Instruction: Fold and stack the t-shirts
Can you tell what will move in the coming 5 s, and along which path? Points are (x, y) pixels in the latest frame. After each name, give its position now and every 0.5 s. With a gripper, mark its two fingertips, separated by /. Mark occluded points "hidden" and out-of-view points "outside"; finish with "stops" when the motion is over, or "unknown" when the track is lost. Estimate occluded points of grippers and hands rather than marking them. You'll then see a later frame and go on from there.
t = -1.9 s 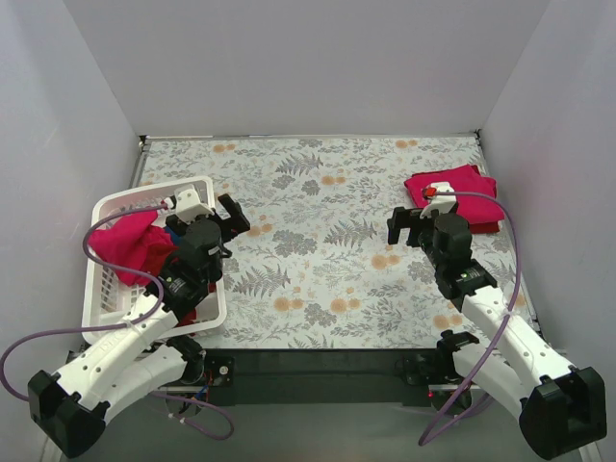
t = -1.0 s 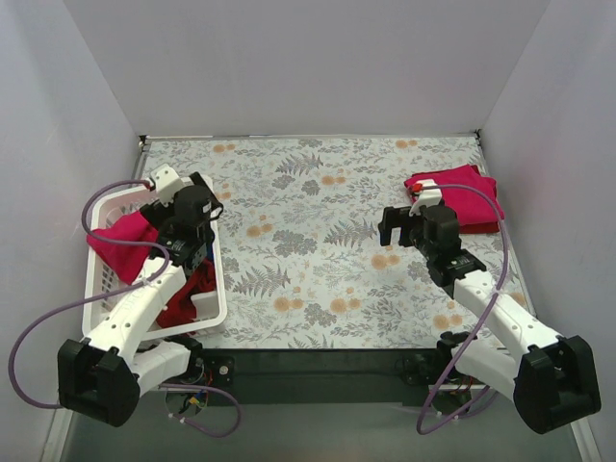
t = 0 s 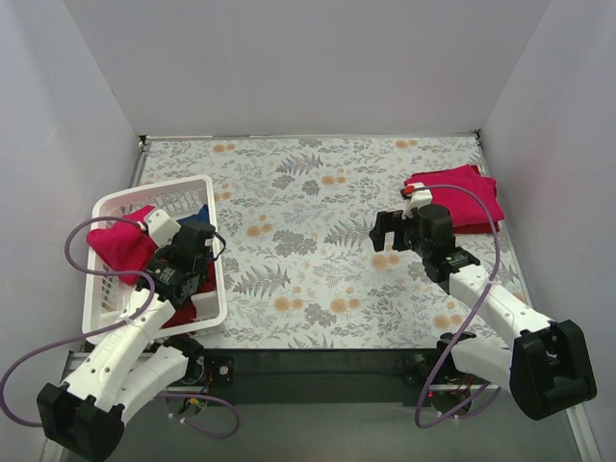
dark red t-shirt: (180, 279) (276, 195) (353, 173) (364, 227) (364, 227) (324, 244) (327, 259) (327, 259) (326, 259) (321, 257) (315, 255)
robot's left gripper: (190, 251)/(193, 248) (249, 146)/(253, 145) (294, 149)/(309, 149) (282, 220)/(310, 218) (296, 219)/(322, 218) (278, 214)/(306, 213) (295, 222)/(322, 223) (353, 213)/(377, 224) (370, 223)/(390, 239) (374, 223)/(377, 225) (313, 182)/(316, 182)
robot's right gripper: (370, 232)/(403, 226) (374, 226)/(407, 220) (384, 218)/(420, 214) (380, 231)/(415, 227) (371, 243)/(397, 240) (334, 260)/(336, 258) (343, 271)/(365, 259) (381, 260)/(409, 260) (387, 257)/(416, 259) (386, 259)/(414, 259) (371, 280)/(394, 277)

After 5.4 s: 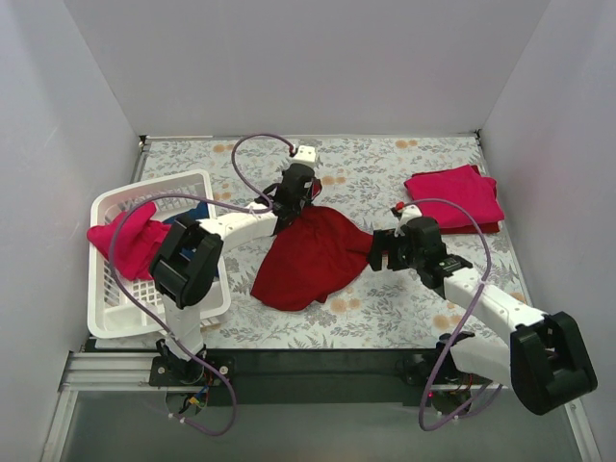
dark red t-shirt: (311, 253) (309, 252) (310, 249) (305, 243) (300, 237) (298, 237) (297, 237) (305, 228) (327, 198) (348, 186) (369, 215)
robot's left gripper: (301, 189)/(304, 189) (290, 184)/(294, 184) (281, 180)/(285, 181) (246, 140)/(250, 140) (245, 172)/(249, 171) (245, 175)/(249, 175) (243, 175)/(247, 174) (239, 168)/(243, 167) (240, 132)/(244, 132) (214, 106)/(218, 108) (207, 111)/(212, 115)
robot's right gripper: (367, 256)/(392, 252) (360, 248)/(381, 243) (374, 237)/(376, 236) (382, 178)/(393, 174) (366, 228)/(387, 221) (338, 261)/(353, 250) (341, 254)/(347, 250) (382, 220)/(385, 218) (430, 146)/(434, 145) (508, 133)/(513, 132) (568, 125)/(575, 123)

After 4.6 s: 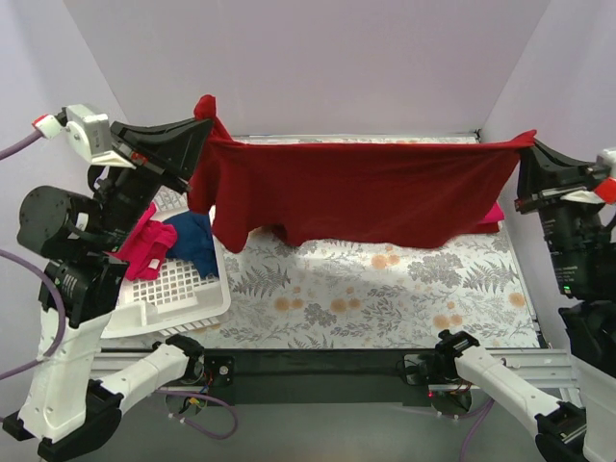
dark red t-shirt: (351, 188) (373, 221) (323, 234) (346, 218) (368, 202) (351, 228) (325, 261) (328, 255) (328, 255) (328, 255) (326, 246)
white plastic laundry basket: (157, 254) (157, 254) (157, 254) (157, 254) (157, 254) (157, 254) (156, 252) (156, 242) stops
robot's left gripper: (208, 114)/(213, 116) (209, 104)/(214, 107) (281, 91)/(285, 92) (270, 74)/(275, 75) (219, 72)/(224, 75) (205, 77)/(210, 82) (304, 133)/(307, 134) (276, 146)/(306, 148) (280, 189)/(312, 193) (263, 256)/(297, 254) (279, 243)/(311, 241)
robot's right gripper: (522, 134)/(528, 133) (566, 121)/(573, 119) (439, 103)/(443, 102) (428, 87)/(432, 86) (528, 93)/(534, 92) (568, 98)/(575, 96) (426, 145)/(429, 144) (400, 154)/(417, 150) (386, 209)/(404, 206) (372, 246)/(387, 241) (362, 251)/(376, 247)

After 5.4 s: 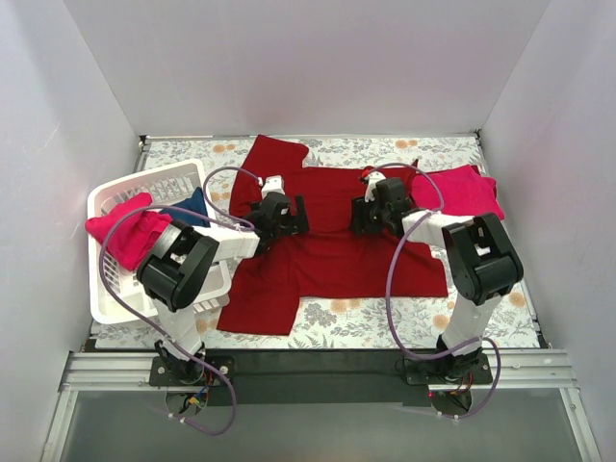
white plastic laundry basket: (156, 242) (156, 242) (156, 242) (148, 244) (140, 247) stops
robot's left gripper: (275, 224)/(306, 220) (273, 220)/(306, 218) (250, 272)/(285, 265) (230, 294)/(263, 278) (221, 312)/(256, 299) (230, 313)/(249, 305) (245, 304)/(257, 300) (252, 308)/(275, 300) (215, 324)/(239, 319) (224, 318)/(246, 313) (234, 316)/(252, 311)
robot's right gripper: (351, 226)/(365, 222) (352, 219)/(367, 215) (366, 235)/(382, 230) (366, 240)/(381, 235) (366, 243)/(381, 237) stops

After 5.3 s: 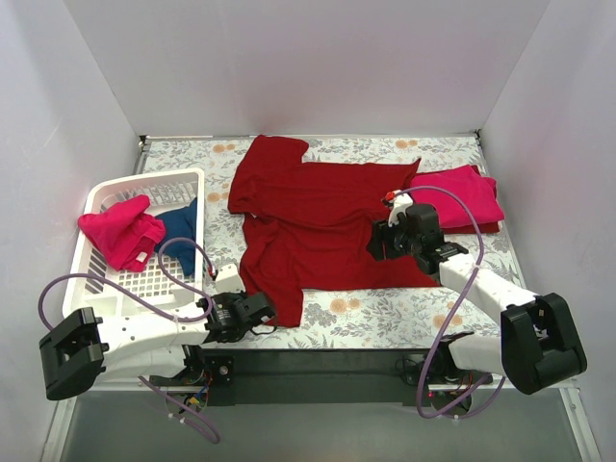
robot's left gripper: (243, 311)/(247, 310) (259, 279)/(263, 278) (250, 254)/(253, 253) (251, 253)/(255, 252) (250, 252)/(253, 252) (248, 252)/(251, 252) (249, 252)/(252, 251) (247, 252)/(250, 251) (242, 255)/(244, 255) (234, 261)/(236, 261) (248, 244)/(251, 243)
robot's right gripper: (367, 246)/(383, 241) (399, 246)/(419, 245) (418, 265)/(439, 271) (429, 272)/(452, 281) (436, 278)/(457, 288) (443, 281)/(446, 282) (438, 271)/(441, 272) (430, 260)/(432, 261) (430, 259)/(433, 260) (437, 259)/(440, 259) (428, 255)/(431, 256)

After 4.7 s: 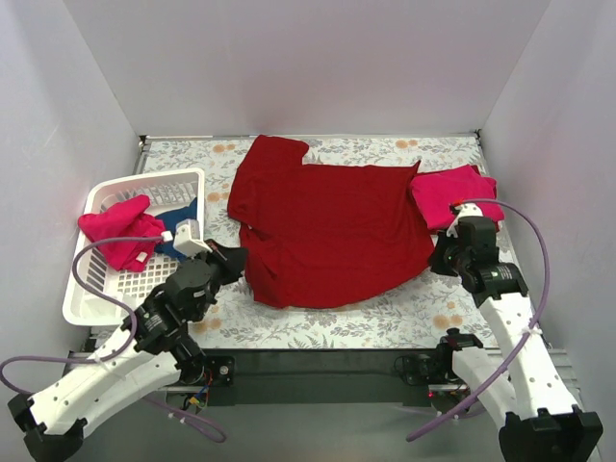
dark red t-shirt: (324, 226) (325, 218) (325, 210) stops
robot's left gripper: (245, 248)/(248, 247) (256, 208)/(259, 207) (251, 188)/(254, 187) (244, 174)/(272, 163) (237, 196)/(266, 185) (225, 210)/(254, 198) (226, 216)/(255, 204) (227, 219)/(256, 207) (231, 228)/(259, 216) (242, 234)/(259, 227) (241, 229)/(258, 223)
robot's right gripper: (429, 258)/(432, 258) (421, 233)/(424, 233) (418, 208)/(421, 208) (405, 199)/(418, 200) (310, 214)/(321, 207) (273, 234)/(280, 224) (273, 242)/(278, 232) (285, 225)/(286, 223) (305, 220)/(314, 215) (323, 233)/(333, 228) (346, 234)/(356, 231)

